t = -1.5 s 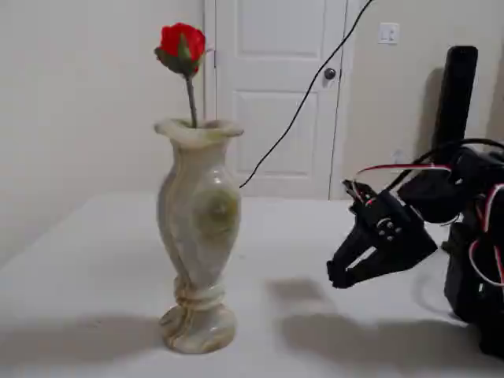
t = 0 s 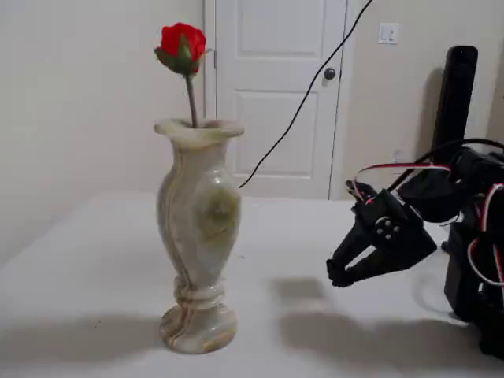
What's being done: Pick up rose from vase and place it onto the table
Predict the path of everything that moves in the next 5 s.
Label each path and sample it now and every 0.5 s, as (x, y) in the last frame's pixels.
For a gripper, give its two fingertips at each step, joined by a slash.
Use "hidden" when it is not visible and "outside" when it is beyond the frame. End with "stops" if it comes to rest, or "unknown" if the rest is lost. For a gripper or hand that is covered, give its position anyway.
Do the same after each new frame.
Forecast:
red rose with stem: (191, 120) (191, 120) (191, 120) (191, 120) (196, 123) (205, 82) (232, 47) (271, 37) (272, 88) (263, 161) (262, 180)
gripper: (334, 281)/(334, 280) (304, 221)/(300, 216) (266, 79)/(259, 65) (210, 88)/(194, 72) (183, 102)/(169, 90) (178, 65)/(178, 64) outside outside (238, 43)/(238, 43) (244, 141)/(244, 141) (248, 150)/(247, 152)

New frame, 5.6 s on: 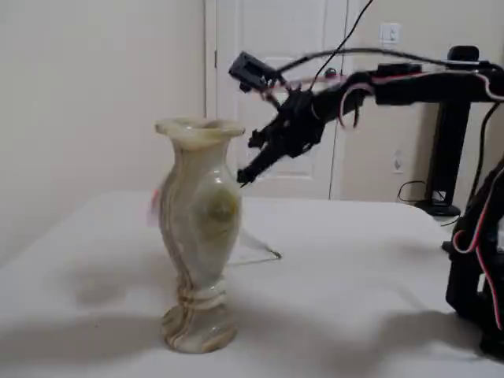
red rose with stem: (213, 224) (178, 279) stops
gripper: (249, 147)/(232, 172) (234, 118)/(214, 139) (222, 53)/(222, 53) (306, 120)/(306, 120) (336, 268)/(336, 268) (343, 294)/(343, 294) stops

